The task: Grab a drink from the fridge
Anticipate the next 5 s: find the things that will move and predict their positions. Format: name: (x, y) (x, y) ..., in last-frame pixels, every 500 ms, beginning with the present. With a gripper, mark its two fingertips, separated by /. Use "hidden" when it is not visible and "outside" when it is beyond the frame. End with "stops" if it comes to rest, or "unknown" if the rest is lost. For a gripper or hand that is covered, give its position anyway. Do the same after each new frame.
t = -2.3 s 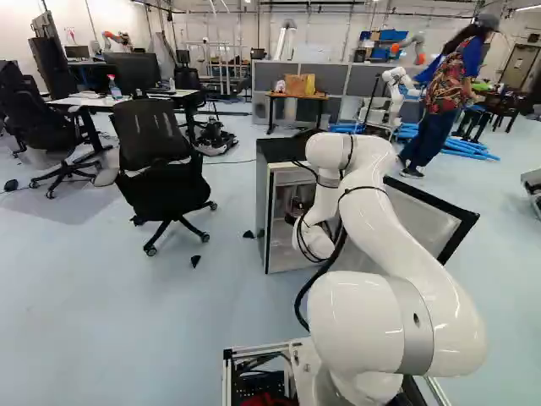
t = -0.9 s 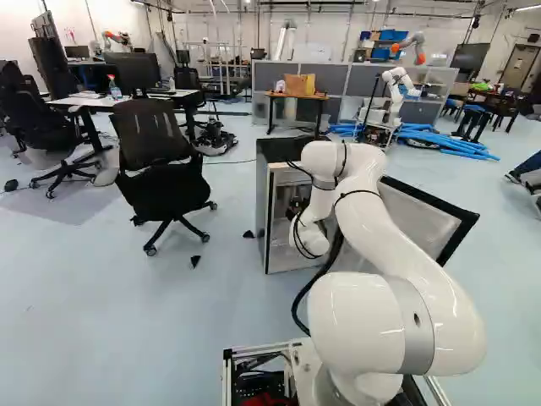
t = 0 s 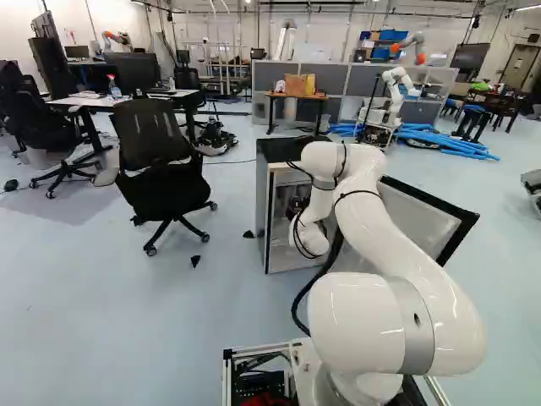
robot's right gripper: (288, 208)/(304, 208) (287, 208)/(303, 208) (287, 206)/(302, 205) (287, 204)/(302, 204) (290, 204)/(298, 203) (291, 204)/(299, 204) (291, 205)/(299, 205) (292, 201)/(300, 201) (293, 199)/(302, 199) stops

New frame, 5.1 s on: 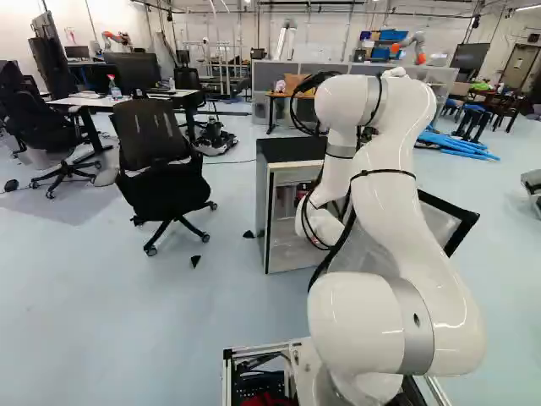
red soda can: (302, 195) (304, 194) (307, 194) (310, 192) (313, 186) (315, 178) (318, 170) (318, 161) (317, 151) (315, 144) (312, 140)
robot's right gripper: (296, 199)/(306, 199) (298, 199)/(309, 199) (302, 198)/(313, 198) (303, 193)/(315, 193) (304, 184)/(316, 184) (308, 173)/(319, 173) (311, 163)/(322, 163) (310, 152)/(322, 152) (309, 143)/(320, 143) (307, 139)/(318, 138) (305, 138)/(315, 137)

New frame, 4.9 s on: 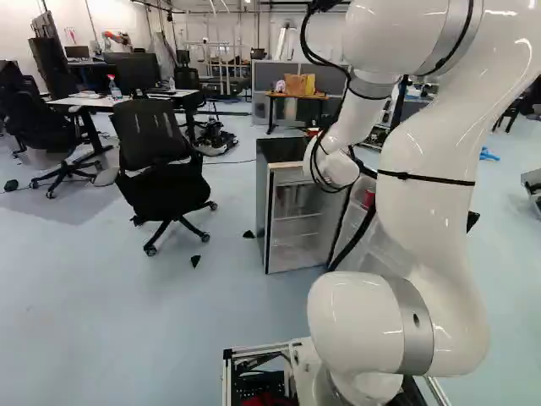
red soda can: (313, 140) (310, 140) (307, 140) (304, 140) (300, 140) (296, 140) stops
robot's right gripper: (305, 137)/(316, 136) (303, 142)/(313, 142) (301, 142)/(310, 141) (298, 140)/(307, 139) (294, 139)/(303, 138) (290, 139)/(299, 138) (289, 139)/(298, 138) (285, 140)/(303, 138) (282, 143)/(307, 140) (286, 145)/(313, 143) (294, 143)/(322, 141)

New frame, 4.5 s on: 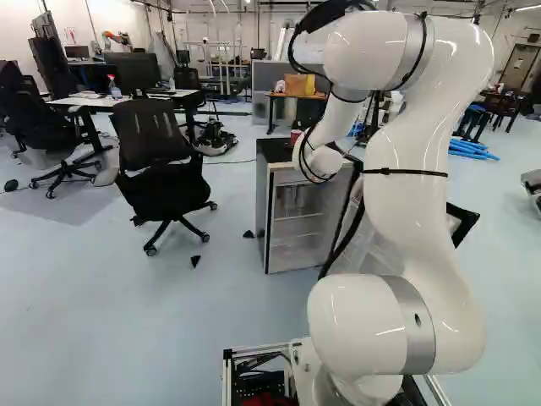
robot's right gripper: (286, 145)/(313, 143) (294, 143)/(322, 141) (306, 145)/(336, 145) (322, 154)/(354, 156) (337, 162)/(371, 167) (350, 169)/(386, 176) (361, 174)/(399, 182) (371, 183)/(411, 193) (381, 184)/(422, 196) (389, 181)/(429, 192) (395, 176)/(434, 187)

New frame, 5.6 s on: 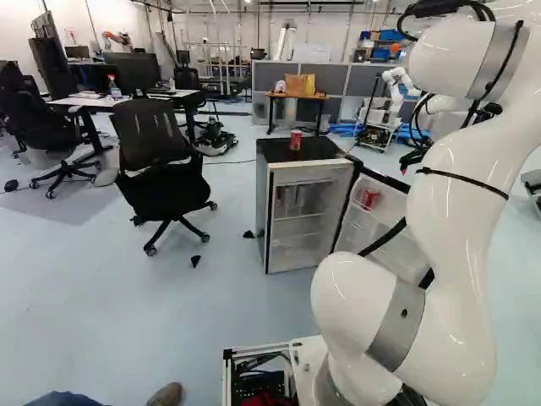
mini fridge door: (396, 237) (396, 237) (396, 237) (396, 237) (396, 237) (396, 237) (391, 237) (386, 238) (378, 239) (370, 239) (357, 241)
red soda can: (369, 199) (369, 199) (369, 199) (369, 199) (369, 199) (369, 199) (367, 199) (363, 199) (359, 198) (354, 198) (349, 197)
robot's right gripper: (403, 174)/(440, 186) (406, 177)/(442, 192) (406, 179)/(440, 196) (403, 186)/(436, 204) (402, 189)/(435, 206) (400, 190)/(433, 208) (397, 193)/(431, 211) (395, 195)/(429, 214) (391, 198)/(425, 217) (385, 201)/(420, 221) (378, 204)/(413, 223)

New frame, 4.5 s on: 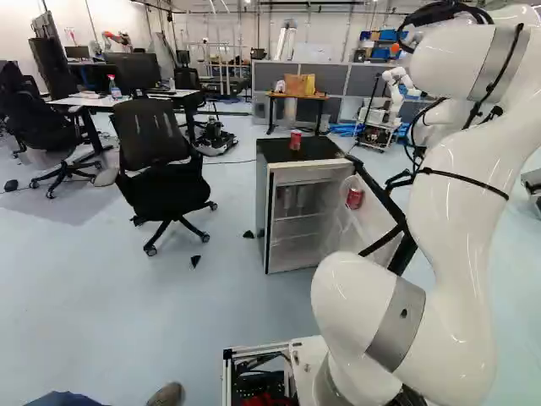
mini fridge door: (370, 239) (357, 241) (345, 241) (335, 241) (327, 241) (321, 239) (319, 238) (317, 237) (314, 235) (313, 231) (313, 228)
red soda can: (354, 198) (349, 197) (345, 196) (340, 194) (337, 193) hidden hidden hidden hidden hidden hidden
robot's right gripper: (385, 201)/(420, 221) (378, 204)/(413, 223) (369, 206)/(405, 226) (360, 210)/(397, 229) (351, 213)/(389, 230) (340, 215)/(378, 229) (328, 216)/(366, 226) (319, 213)/(356, 219) (311, 206)/(346, 210) (304, 199)/(337, 202) (298, 194)/(330, 196)

